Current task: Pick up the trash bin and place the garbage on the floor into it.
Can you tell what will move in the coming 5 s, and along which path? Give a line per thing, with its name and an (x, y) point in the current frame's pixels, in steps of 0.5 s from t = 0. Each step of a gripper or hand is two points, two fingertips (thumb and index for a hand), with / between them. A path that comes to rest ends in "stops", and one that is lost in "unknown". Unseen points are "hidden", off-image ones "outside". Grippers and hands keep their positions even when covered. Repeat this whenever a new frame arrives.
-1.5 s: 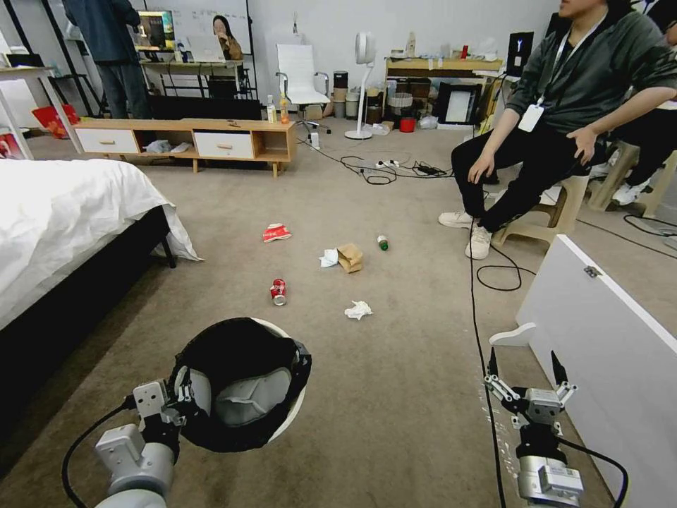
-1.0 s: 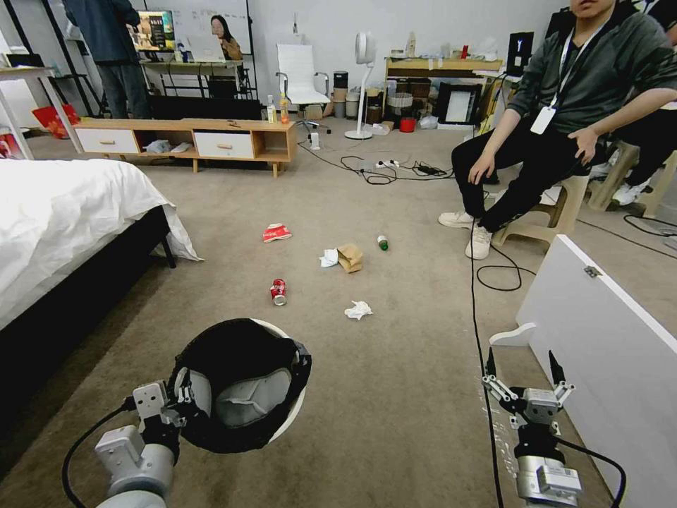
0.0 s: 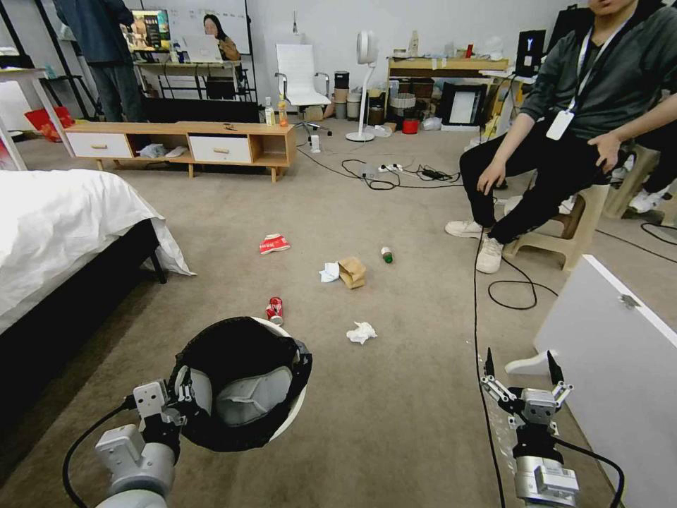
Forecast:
crumpled white tissue: (362, 332) (366, 353) (370, 374) (390, 390) (414, 404) (438, 419) (438, 422) (439, 424) (445, 449) (450, 465) (450, 465)
red soda can: (275, 311) hidden hidden hidden hidden (323, 384) (323, 387) (323, 389) (320, 411) (320, 423) (320, 423)
brown paper bag: (352, 272) (356, 285) (359, 298) (374, 308) (392, 316) (410, 325) (411, 327) (411, 328) (414, 343) (417, 351) (417, 351)
hand on the left: (499, 185)/(486, 194) (515, 193)/(502, 201) (531, 201)/(518, 209) (556, 204)/(543, 212) (584, 206)/(570, 213) (611, 207)/(598, 214) (615, 210)/(603, 216) (619, 212)/(607, 219) (630, 218)/(618, 225) (640, 223)/(626, 232) (638, 223)/(624, 232)
hand on the right: (588, 142)/(597, 165) (607, 149)/(617, 173) (626, 155)/(637, 180) (627, 173)/(633, 195) (623, 194)/(624, 211) (620, 215)/(615, 226) (620, 216)/(615, 227) (621, 217)/(616, 228) (632, 224)/(627, 236) (642, 230)/(638, 241) (642, 229)/(638, 240)
robot's right gripper: (549, 358)/(489, 353) (548, 357)/(489, 353) (547, 358)/(488, 354) (544, 357)/(485, 354) (542, 357)/(483, 354) (543, 358)/(485, 354) (543, 357)/(484, 353) (543, 359)/(484, 355) (543, 357)/(485, 354) (546, 360)/(487, 356) (547, 458)/(495, 450)

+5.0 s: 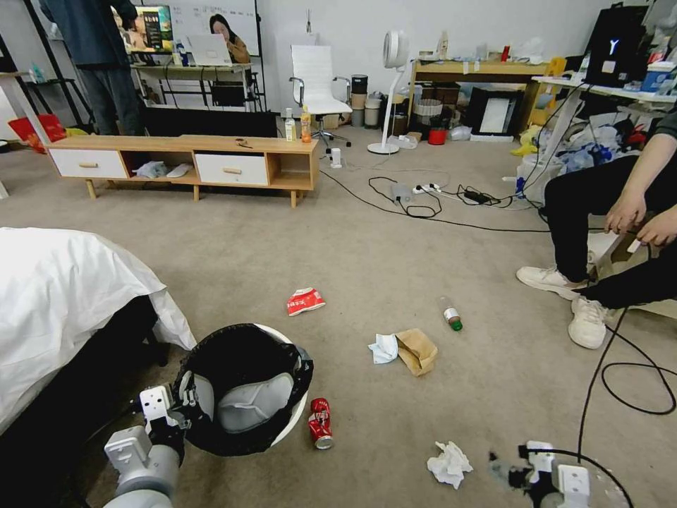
white trash bin with black liner: (243, 388) (243, 394) (242, 399) (241, 403) (240, 403) (239, 404) (239, 405) (239, 405) (241, 405) stops
crumpled white tissue: (450, 465) (450, 465) (450, 465) (450, 465) (450, 465) (450, 465) (449, 465) (448, 463) (452, 438) (451, 385) (403, 292)
robot's left gripper: (187, 379)/(190, 378) (189, 385)/(192, 384) (188, 389)/(191, 388) stops
robot's right gripper: (547, 458)/(495, 450) (501, 468)/(460, 475) (487, 445)/(452, 458) (488, 457)/(454, 467) (474, 447)/(441, 455) (465, 451)/(432, 458) (465, 458)/(439, 464) (457, 458)/(449, 460) (457, 448)/(457, 448) (467, 392)/(467, 392) (413, 270)/(413, 270)

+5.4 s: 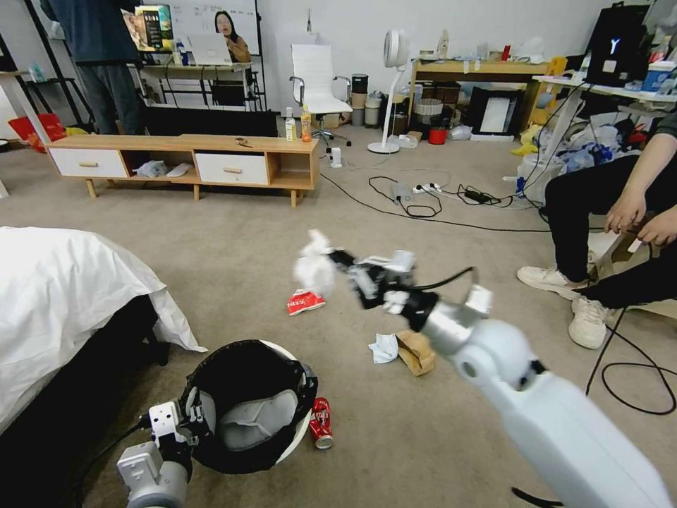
white trash bin with black liner: (250, 406) (251, 404) (251, 403) (252, 402) (253, 401) (250, 400) (242, 398) (217, 392) (203, 390) (195, 395) (189, 400)
crumpled white tissue: (315, 264) (237, 339) (246, 364) (255, 389) (264, 414) (263, 418) (258, 420) (235, 413) (224, 411) (216, 416) (212, 421)
robot's left gripper: (192, 395)/(196, 394) (194, 394)/(197, 393) (191, 393)/(194, 392) (190, 391)/(193, 390) (196, 390)/(199, 389) (198, 389)/(201, 388) (186, 390)/(189, 389) (156, 386)/(159, 384) (139, 386)/(142, 384) (127, 391)/(131, 390) (128, 397)/(132, 396)
robot's right gripper: (329, 253)/(329, 253) (247, 319)/(246, 319) (261, 354)/(261, 355) (267, 353)/(264, 356) (272, 352)/(252, 376) (281, 348)/(248, 385) (289, 283)/(252, 318) (392, 242)/(354, 260) (385, 338)/(349, 344) (342, 390)/(307, 401) (343, 414)/(309, 424)

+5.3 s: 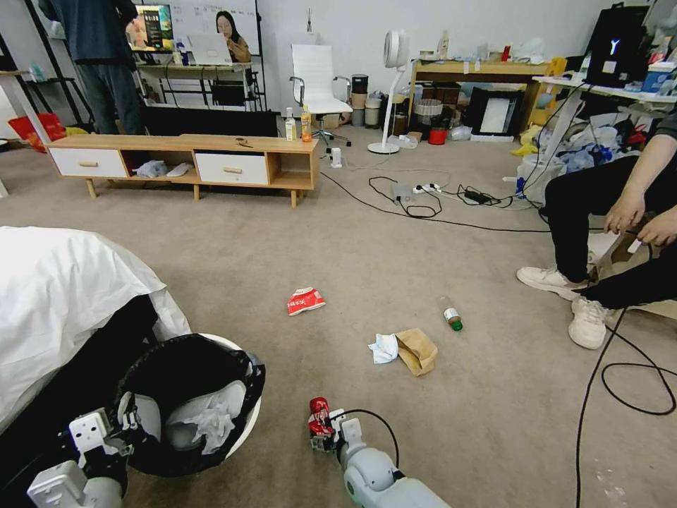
white trash bin with black liner: (189, 404) (191, 406) (192, 408) (193, 408) (192, 404) (202, 400) (221, 396) (259, 392) (273, 396) stops
crumpled white tissue: (212, 424) (213, 427) (213, 429) (214, 429) (213, 425) (221, 421) (238, 417) (274, 417) (288, 419) stops
red soda can: (320, 423) (322, 422) (323, 420) (327, 416) (347, 396) (358, 328) (353, 266) (302, 285) (265, 333) (264, 360) (262, 386)
robot's left gripper: (127, 401)/(130, 400) (127, 404)/(131, 403) (129, 405)/(133, 403) (129, 403)/(133, 402) (129, 401)/(133, 400) (135, 395)/(138, 393) (158, 388)/(161, 387) (212, 381)/(215, 381) (220, 383)/(222, 382) stops
robot's right gripper: (346, 423)/(313, 435) (344, 431)/(311, 444) (345, 425)/(315, 438) (336, 424)/(322, 430) (342, 414)/(333, 418) (367, 344)/(362, 346) (347, 266)/(343, 268) (292, 297)/(289, 299) (261, 346)/(258, 349) (287, 376)/(284, 379) (295, 374)/(280, 387)

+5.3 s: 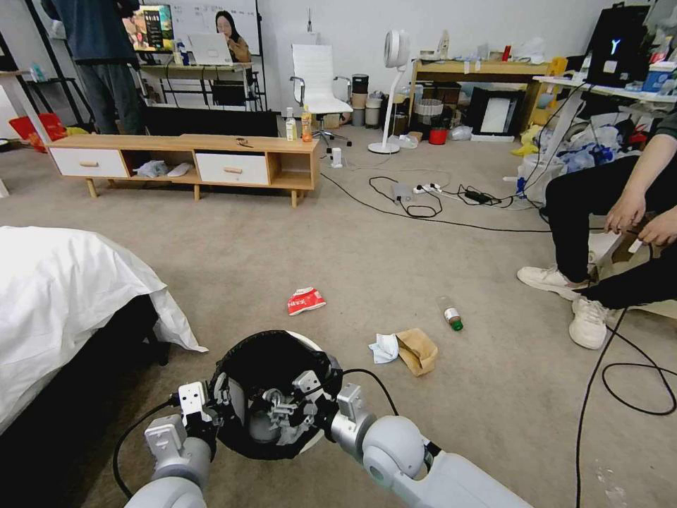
white trash bin with black liner: (275, 394) (267, 387) (258, 382) (248, 381) (249, 379) (251, 377) (250, 378) (250, 377) (250, 378) (252, 381) (252, 385)
crumpled white tissue: (289, 420) (283, 413) (275, 406) (266, 405) (267, 403) (270, 400) (269, 401) (269, 400) (269, 402) (270, 405) (270, 409)
red soda can: (261, 402) (258, 394) (253, 387) (244, 387) (245, 385) (248, 384) (247, 384) (248, 383) (248, 385) (248, 388) (249, 391)
brown paper bag: (417, 351) (417, 351) (417, 351) (417, 351) (417, 351) (418, 355) (422, 372) (429, 402) stops
hand on the left: (638, 223)/(624, 232) (638, 223)/(624, 232) (638, 223)/(624, 232) (638, 223)/(624, 232) (638, 223)/(624, 232) (640, 225)/(627, 233) (653, 234)/(639, 243) (674, 252)/(661, 260) (673, 249)/(660, 256) stops
robot's left gripper: (222, 381)/(225, 381) (219, 378)/(222, 377) (203, 372)/(206, 371) (190, 373)/(193, 372) (196, 370)/(199, 369) (196, 369)/(199, 368) (195, 369)/(199, 368) (195, 369)/(198, 368) (194, 370)/(197, 369) (196, 372)/(199, 371) (196, 376)/(200, 375)
robot's right gripper: (285, 380)/(259, 402) (300, 328)/(265, 357) (411, 232)/(368, 249) (457, 304)/(413, 311) (459, 346)/(414, 353) (463, 349)/(418, 353) (459, 350)/(415, 354) (460, 349)/(415, 352) (479, 372)/(436, 374) (466, 394)/(429, 396) (451, 403)/(419, 410)

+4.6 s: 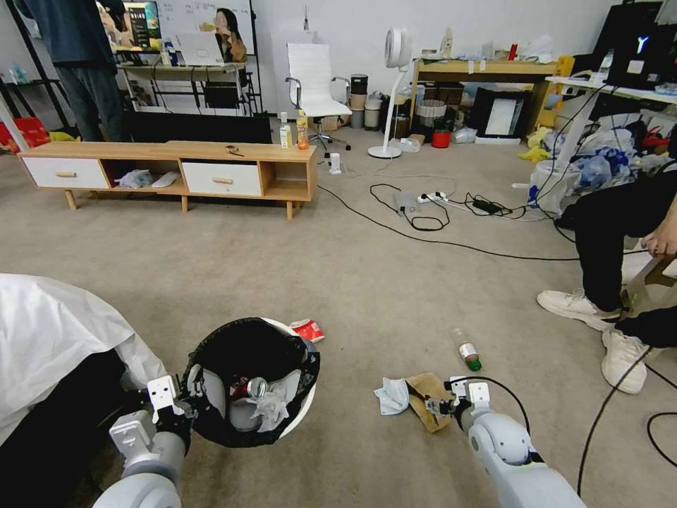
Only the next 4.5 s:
brown paper bag: (429, 402) (429, 402) (430, 399) (434, 396) (440, 393) (444, 393) (436, 394) (434, 393) (449, 371) (465, 298)
robot's right gripper: (464, 396)/(427, 398) (449, 401)/(417, 408) (447, 390)/(416, 398) (454, 394)/(423, 401) (459, 393)/(428, 400) (460, 409)/(429, 417) (452, 408)/(431, 413) (440, 412)/(438, 412) (446, 401)/(446, 401) (475, 302)/(475, 302)

